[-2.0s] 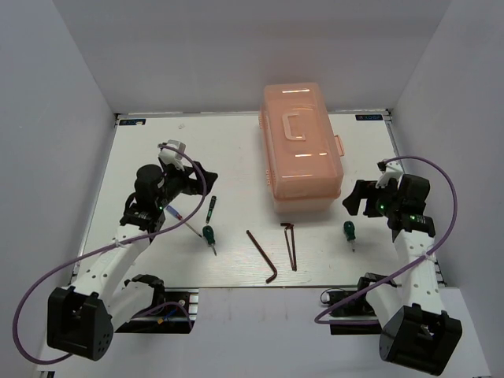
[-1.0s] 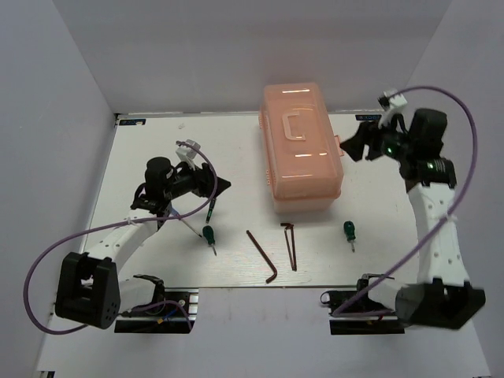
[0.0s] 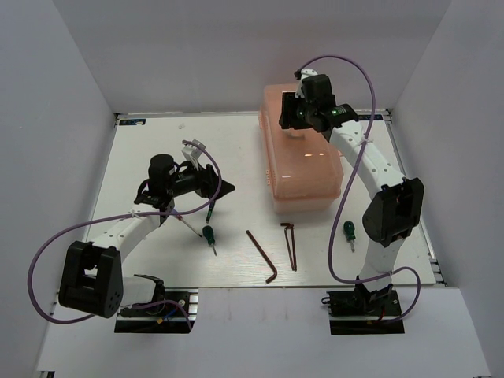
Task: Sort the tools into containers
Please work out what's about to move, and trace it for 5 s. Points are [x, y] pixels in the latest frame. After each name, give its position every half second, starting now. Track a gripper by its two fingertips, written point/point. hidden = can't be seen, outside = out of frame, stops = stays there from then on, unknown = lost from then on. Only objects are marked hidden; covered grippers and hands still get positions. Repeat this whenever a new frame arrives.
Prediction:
robot's left gripper: [222, 179]/[234, 187] [223, 178]/[235, 186] [224, 177]/[235, 186] [225, 170]/[237, 179] [251, 138]/[261, 145] [276, 128]/[288, 133] [287, 125]/[301, 129] [290, 125]/[300, 126] [291, 125]/[299, 125] [292, 125]/[298, 125] [288, 122]/[293, 122]
robot's right gripper: [280, 122]/[295, 121] [280, 126]/[293, 128] [284, 125]/[290, 127] [285, 124]/[290, 126] [284, 124]/[288, 126] [284, 123]/[288, 125] [285, 120]/[293, 124] [340, 114]/[352, 117] [338, 150]/[348, 156] [337, 152]/[337, 153] [339, 151]/[341, 152]

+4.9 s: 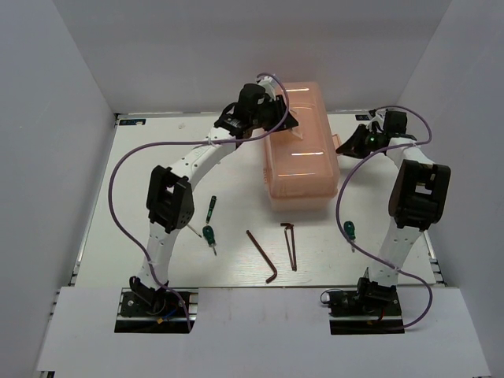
pink plastic toolbox: [298, 145] [291, 137] [305, 144] stops
robot's left gripper: [291, 124]/[296, 123] [235, 106]/[239, 106] [199, 142]/[199, 142] [243, 118]/[256, 121] [254, 147]/[259, 148] [260, 152]/[268, 155] [261, 156]/[271, 160] [266, 146]/[277, 151] [278, 140]/[289, 145] [281, 129]/[292, 135] [288, 122]/[299, 127]
robot's right gripper: [339, 151]/[340, 152] [341, 151]/[342, 152] [348, 153]/[349, 154] [350, 154]/[369, 161] [346, 95]/[349, 95] [281, 119]/[294, 119] [283, 119]/[299, 120] [287, 122]/[302, 123] [292, 122]/[297, 123] stops

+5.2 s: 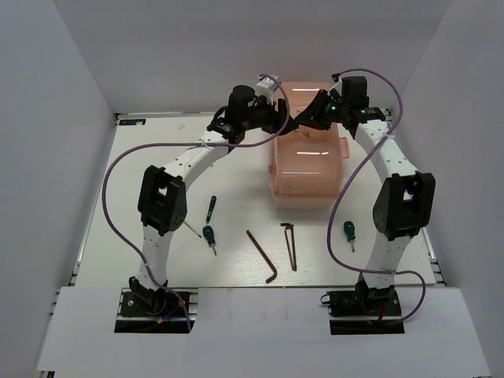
pink plastic toolbox: [306, 145] [306, 145] [306, 145] [306, 145] [306, 145] [306, 144] [305, 144] [297, 139] [282, 139] [276, 144] [274, 151]
thin black-green screwdriver: [210, 213] [210, 213] [210, 213] [210, 213] [210, 213] [210, 213] [210, 213] [210, 213] [210, 213] [201, 210] [165, 197]
robot's left gripper: [287, 121]/[298, 126] [294, 120]/[305, 124] [295, 121]/[305, 123] [295, 120]/[302, 120] [296, 120]/[302, 120] [298, 120]/[302, 119] [295, 118]/[299, 117] [265, 109]/[269, 108] [220, 124]/[223, 123] [196, 142]/[212, 138] [174, 147]/[193, 141]
robot's right gripper: [295, 120]/[297, 122] [294, 115]/[299, 120] [330, 109]/[341, 113] [351, 142]/[362, 149] [343, 149]/[351, 155] [344, 150]/[345, 151] stops

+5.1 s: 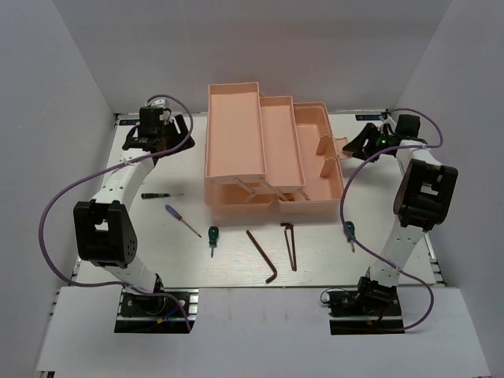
thin black-green screwdriver: [160, 195] [161, 181] hidden [180, 158] [181, 156] [173, 140] [209, 122] [278, 117] [315, 122] [320, 150] [306, 179]
robot's left gripper: [174, 148]/[192, 142] [162, 179]/[178, 171] [167, 181]/[182, 173] [175, 158]/[190, 152] [175, 159]/[181, 157] [172, 165]/[174, 165] [193, 73]/[195, 73] [285, 120]/[286, 121] [317, 123]/[319, 123] [319, 142]/[327, 141] [319, 140]/[319, 140]
robot's right gripper: [345, 149]/[352, 154] [367, 164]/[375, 164] [366, 193]/[369, 193] [359, 204]/[363, 204] [361, 204]/[364, 204] [356, 203]/[368, 201] [352, 206]/[352, 206] [353, 205]/[353, 205] [356, 204]/[358, 203] [359, 203]/[367, 201] [364, 202]/[364, 202]

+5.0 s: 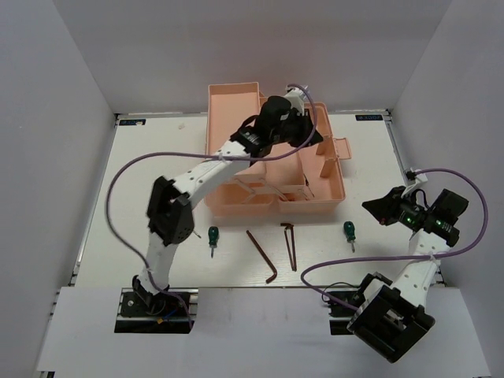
blue-handled screwdriver: [183, 220] [183, 220] [183, 220] [183, 220] [182, 220] [181, 185] [217, 130] [302, 137] [319, 156] [318, 170] [313, 177]
robot's left gripper: [322, 138]/[322, 138] [180, 191]/[201, 182] [170, 217]/[187, 206] [166, 218]/[181, 208] [171, 212]/[176, 209] [163, 190]/[166, 188] [220, 95]/[223, 95] [317, 120]/[320, 121] [324, 141]/[327, 141] [319, 140]/[334, 140] [289, 169]/[308, 180]
robot's right gripper: [364, 202]/[364, 202] [358, 197]/[361, 196] [357, 200]/[360, 199] [356, 203]/[359, 202] [357, 203]/[360, 202] [354, 206]/[363, 203] [362, 208]/[368, 208] [357, 209]/[371, 211] [356, 210]/[371, 212] [349, 216]/[365, 215] [345, 232]/[362, 228]

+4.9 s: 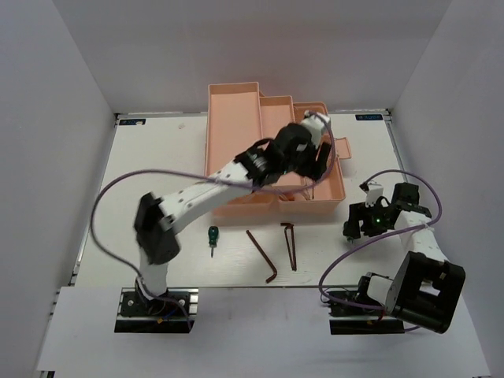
stubby green screwdriver: [213, 239] [213, 239] [213, 239] hidden hidden hidden hidden hidden hidden [295, 160] [293, 160]
stubby green screwdriver: [349, 235] [350, 235] [352, 237] [344, 217] [290, 160] [279, 163] [279, 163] [279, 163] hidden hidden [267, 179]
robot's left gripper: [307, 157]/[325, 166] [209, 205]/[230, 209] [197, 236]/[219, 238] [197, 246]/[219, 248] [200, 242]/[221, 244] [204, 240]/[223, 241] [210, 234]/[217, 234] [252, 233]/[258, 238] [295, 155]/[304, 159] [280, 140]/[296, 145] [270, 148]/[292, 156]
robot's right gripper: [345, 233]/[361, 229] [347, 231]/[359, 229] [347, 234]/[355, 231] [336, 215]/[341, 209] [280, 156]/[287, 154] [277, 153]/[292, 149] [294, 168]/[310, 161] [313, 205]/[313, 205] [317, 229]/[319, 227] [315, 242]/[320, 236] [305, 241]/[308, 238]

